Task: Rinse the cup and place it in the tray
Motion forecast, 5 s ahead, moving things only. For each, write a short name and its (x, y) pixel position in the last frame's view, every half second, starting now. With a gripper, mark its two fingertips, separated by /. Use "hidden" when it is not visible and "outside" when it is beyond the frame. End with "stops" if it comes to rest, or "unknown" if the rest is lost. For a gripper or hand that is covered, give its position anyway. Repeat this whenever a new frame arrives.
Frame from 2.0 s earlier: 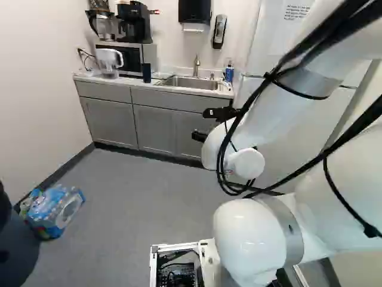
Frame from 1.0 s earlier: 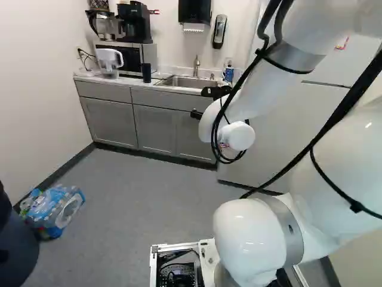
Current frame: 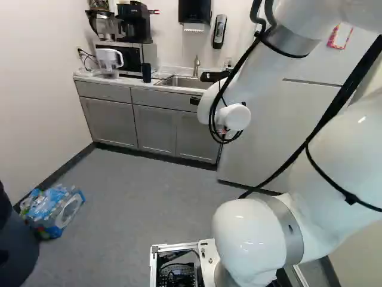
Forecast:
black robot gripper: (191, 101)/(226, 105) (191, 96)/(226, 100) (191, 91)/(226, 95) (191, 86)/(227, 90) (191, 81)/(227, 86) (191, 77)/(227, 81) (191, 74)/(227, 77) (191, 70)/(228, 74) (192, 65)/(229, 69) (192, 59)/(229, 62) (192, 57)/(229, 61)

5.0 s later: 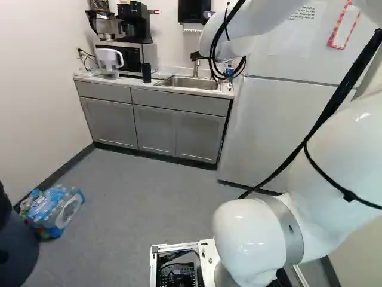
dark plastic cup: (146, 73) (145, 74) (143, 76) (140, 78) (142, 79) (145, 81) (148, 83) (149, 86) (149, 88) (151, 91) (152, 94)
metal faucet handle: (197, 58) (197, 59) (197, 59) (196, 60) (201, 61) (206, 62) (212, 63) (216, 64) (220, 65) (226, 66) (231, 67)

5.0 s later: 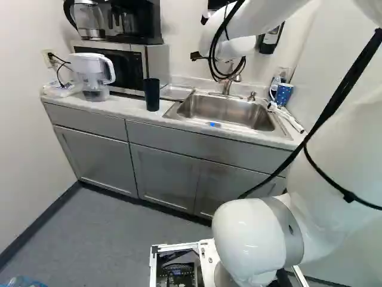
black robot gripper: (192, 57)/(229, 61) (192, 57)/(229, 61) (194, 58)/(230, 61) (197, 58)/(231, 61) (200, 59)/(233, 62) (205, 61)/(235, 64) (208, 63)/(237, 66) (209, 64)/(238, 66) (210, 64)/(238, 66) (210, 61)/(237, 63) (210, 58)/(236, 60)

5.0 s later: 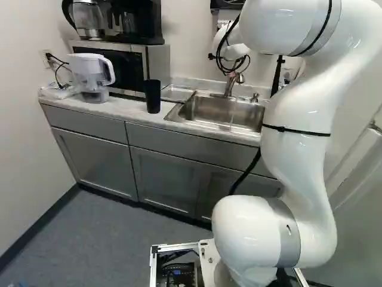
black robot gripper: (210, 58)/(236, 60) (208, 58)/(235, 60) (205, 59)/(234, 62) (205, 67)/(235, 70) (206, 75)/(239, 77) (207, 82)/(242, 84) (212, 83)/(248, 86) (216, 84)/(251, 86) (217, 84)/(253, 87) (212, 84)/(248, 87) (202, 84)/(239, 86)

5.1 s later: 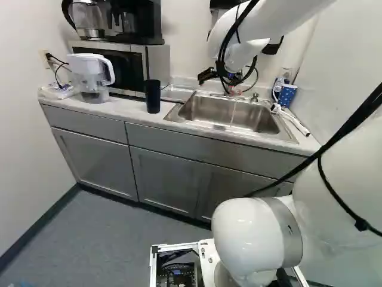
black robot gripper: (201, 84)/(237, 86) (190, 84)/(227, 85) (180, 84)/(217, 85) (169, 84)/(206, 85) (158, 84)/(195, 85) (147, 84)/(184, 84) (144, 85)/(180, 85) (142, 86)/(178, 87) (140, 87)/(176, 88) (139, 91)/(175, 92) (138, 94)/(173, 95)

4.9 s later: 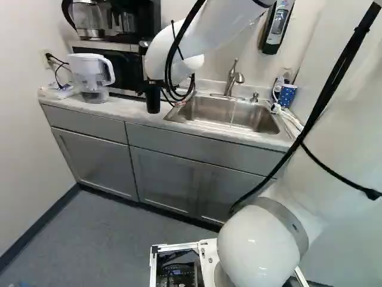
dark plastic cup: (153, 96) (153, 96) (153, 96) (153, 96) (153, 96) (152, 96) (151, 95) (153, 92) (156, 84) (164, 77) (172, 74)
black robot gripper: (138, 94)/(173, 95) (137, 96)/(171, 97) (136, 97)/(169, 98) (135, 99)/(167, 100) (136, 99)/(165, 100) (140, 97)/(162, 98) (143, 95)/(160, 96) (145, 92)/(161, 93) (149, 84)/(165, 85) (156, 76)/(172, 77) (164, 74)/(181, 75)

